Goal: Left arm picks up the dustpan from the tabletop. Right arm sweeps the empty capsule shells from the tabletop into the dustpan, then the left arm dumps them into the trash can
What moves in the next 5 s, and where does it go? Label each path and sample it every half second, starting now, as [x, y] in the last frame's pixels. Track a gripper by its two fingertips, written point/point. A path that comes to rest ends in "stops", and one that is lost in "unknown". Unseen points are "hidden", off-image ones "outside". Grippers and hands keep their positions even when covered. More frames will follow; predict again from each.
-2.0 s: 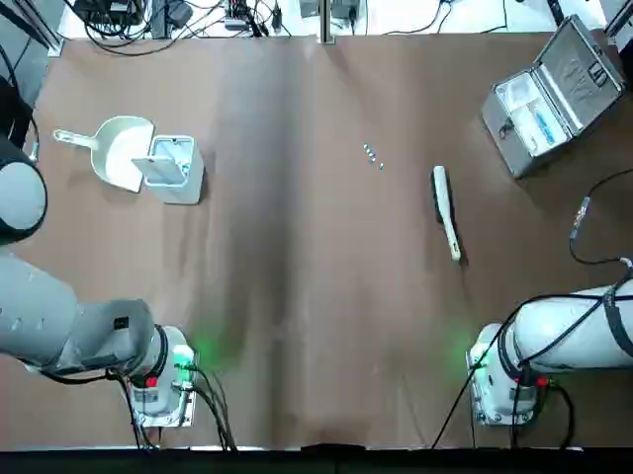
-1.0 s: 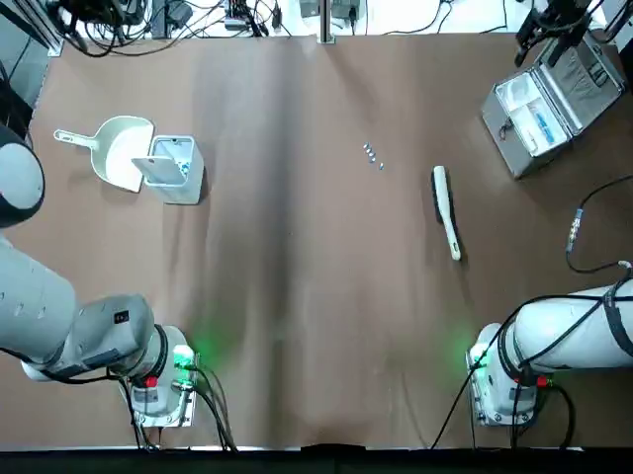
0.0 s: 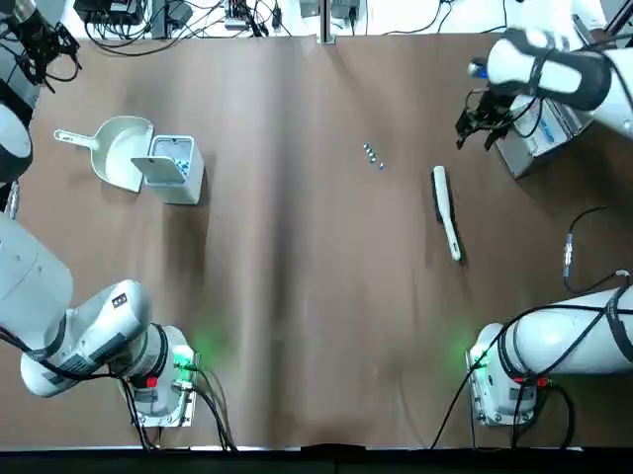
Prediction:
pale green dustpan: [115, 151] [115, 151] [115, 151] [115, 151] [115, 151] [115, 151] [115, 151] [114, 152] [111, 145] [111, 108] [131, 70]
left gripper: [53, 92]/[80, 68] [62, 111]/[83, 86] [70, 131]/[86, 103] [72, 144]/[85, 117] [72, 157]/[83, 130] [70, 160]/[80, 134] [71, 158]/[79, 135] [73, 153]/[78, 139] [72, 140]/[75, 132] [68, 101]/[71, 93] [84, 59]/[87, 52]
right gripper: [459, 147]/[487, 149] [449, 179]/[475, 178] [439, 211]/[463, 207] [437, 224]/[460, 220] [436, 235]/[458, 231] [440, 238]/[458, 233] [442, 239]/[457, 234] [445, 238]/[456, 234] stops

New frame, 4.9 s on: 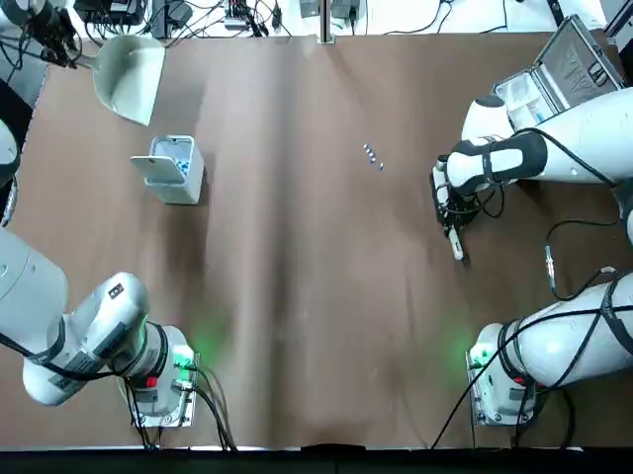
pale green dustpan: [122, 76] [157, 52] [193, 51] [224, 68] [252, 89] [280, 117] [308, 139] [320, 144] [326, 146] stops
white hand brush: [445, 211] [444, 209] [443, 196] [450, 161] [454, 129] [449, 121] [435, 125] [414, 138] [399, 147] [389, 151] [381, 154]
left gripper: [75, 65]/[78, 57] [109, 44]/[111, 36] [148, 44]/[150, 36] [181, 58]/[184, 50] [209, 78]/[212, 70] [241, 104]/[244, 96] [269, 127]/[272, 119] [283, 135]/[286, 127] [290, 139]/[293, 131] [293, 139]/[296, 131] [296, 140]/[298, 132]
right gripper: [447, 236]/[458, 233] [446, 234]/[458, 231] [445, 221]/[457, 218] [450, 185]/[462, 183] [453, 154]/[465, 151] [447, 144]/[459, 142] [430, 147]/[441, 145] [409, 162]/[420, 161] [395, 171]/[405, 171] [385, 174]/[396, 174] [377, 177]/[387, 177]

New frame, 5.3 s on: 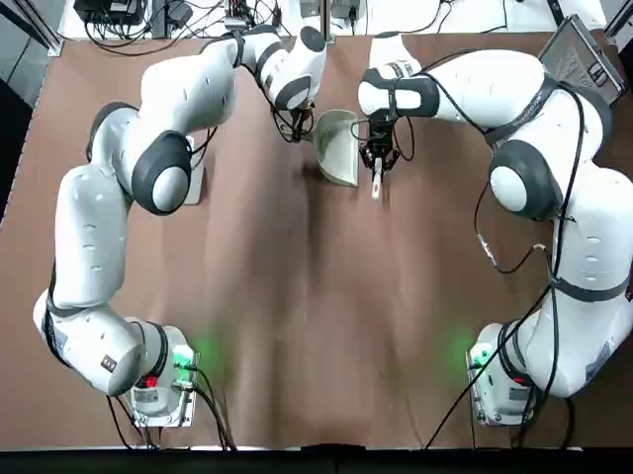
pale green dustpan: [330, 146] [330, 146] [330, 146] [330, 146] [330, 146] [330, 146] [330, 145] [330, 142] [330, 137] [330, 124] [322, 102]
white hand brush: [378, 154] [369, 160] [361, 160] [357, 161] [350, 166] [343, 169] [340, 162] [342, 153] [347, 136] [362, 106] [396, 83]
blue and white capsule shells: hidden hidden hidden hidden hidden hidden hidden hidden [334, 147] [334, 139] [322, 119]
left gripper: [297, 140]/[299, 132] [297, 140]/[299, 132] [297, 140]/[299, 132] [297, 140]/[299, 132] [297, 140]/[299, 132] [297, 140]/[299, 132] [296, 139]/[298, 131] [295, 137]/[297, 129] [294, 133]/[296, 126] [293, 125]/[295, 116] [283, 105]/[285, 96]
right gripper: [373, 178]/[383, 178] [364, 185]/[374, 185] [355, 184]/[365, 184] [350, 185]/[360, 186] [343, 190]/[354, 191] [335, 192]/[346, 193] [332, 185]/[343, 186] [335, 176]/[346, 177] [340, 159]/[350, 160] [355, 127]/[365, 128] [389, 104]/[400, 105]

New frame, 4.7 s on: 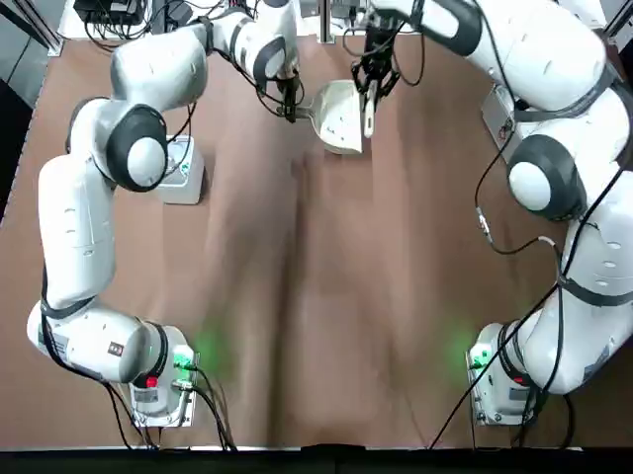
pale green dustpan: [330, 117] [310, 89] [268, 66] [223, 71] [194, 68] [179, 60] [170, 60] [164, 63] [158, 67] [155, 74] [152, 82]
white hand brush: [372, 91] [416, 84] [450, 114] [444, 163] [434, 189] [431, 202] [431, 208] [431, 211] stops
blue and white capsule shells: [333, 132] [307, 107] [258, 83] [210, 86] [180, 81] [168, 75] [163, 77] [159, 82] [156, 87] [151, 94] [145, 101]
left gripper: [292, 119]/[294, 111] [270, 92]/[272, 83] [226, 65]/[229, 55] [183, 55]/[187, 46] [153, 45]/[158, 36] [138, 41]/[142, 33] [131, 47]/[135, 38] [126, 56]/[130, 46] [122, 64]/[126, 54] [117, 67]/[122, 58] [112, 70]/[117, 60]
right gripper: [365, 110]/[376, 111] [410, 107]/[422, 107] [450, 140]/[462, 138] [446, 191]/[458, 189] [436, 217]/[448, 215] [432, 229]/[444, 227] [431, 234]/[443, 233] [431, 237]/[443, 235] stops

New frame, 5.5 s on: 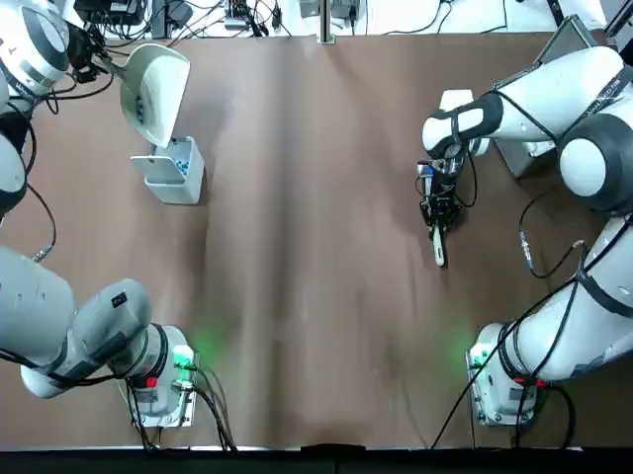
pale green dustpan: [148, 91] [141, 94] [139, 96] [139, 98] [145, 103] [145, 102] [145, 105] [145, 106] [146, 107] [146, 108] [140, 107]
blue and white capsule shells: [139, 109] [134, 119] [135, 129] [138, 140] [144, 148] [145, 147] [170, 161] [181, 167] stops
left gripper: [107, 72]/[112, 63] [97, 70]/[102, 62] [92, 67]/[98, 60] [89, 65]/[95, 57] [94, 70]/[100, 62] [96, 66]/[102, 58] [96, 69]/[103, 61] [97, 71]/[104, 63] [98, 72]/[105, 64] [98, 72]/[105, 64] [92, 72]/[99, 64]
right gripper: [431, 240]/[443, 238] [431, 239]/[443, 238] [432, 238]/[444, 237] [433, 237]/[445, 235] [432, 237]/[444, 235] [431, 235]/[447, 233] [428, 233]/[451, 232] [426, 206]/[454, 205] [438, 136]/[466, 138] [467, 63]/[498, 68] [469, 36]/[500, 40]

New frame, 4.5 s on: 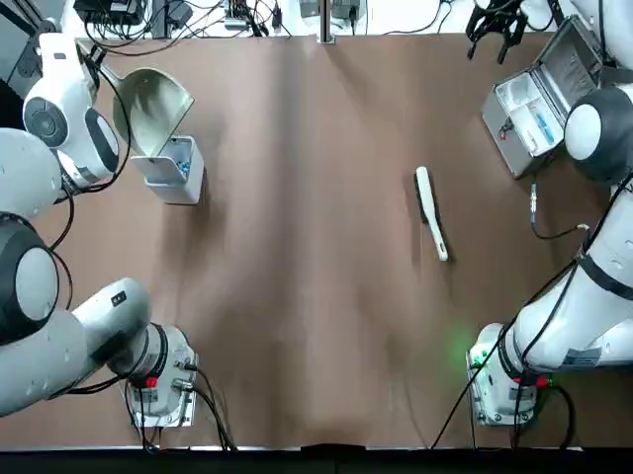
pale green dustpan: [146, 108] [140, 107] [143, 106] [148, 106] [146, 105] [138, 101] [124, 88] [115, 78] [118, 79] [120, 80] [124, 87]
left gripper: [98, 72]/[105, 64] [91, 72]/[98, 64] [95, 69]/[102, 61] [103, 65]/[111, 58] [101, 64]/[109, 57] [90, 60]/[97, 52] [72, 49]/[78, 41] [62, 46]/[67, 38] [69, 57]/[74, 49] [76, 69]/[80, 61] [83, 79]/[87, 72]
right gripper: [469, 58]/[500, 63] [469, 34]/[500, 38] [493, 4]/[526, 10] [502, 1]/[535, 7] outside [539, 1]/[571, 7] [536, 7]/[569, 13] [535, 14]/[569, 21] [541, 13]/[574, 23] [546, 12]/[578, 25] [560, 12]/[593, 30]

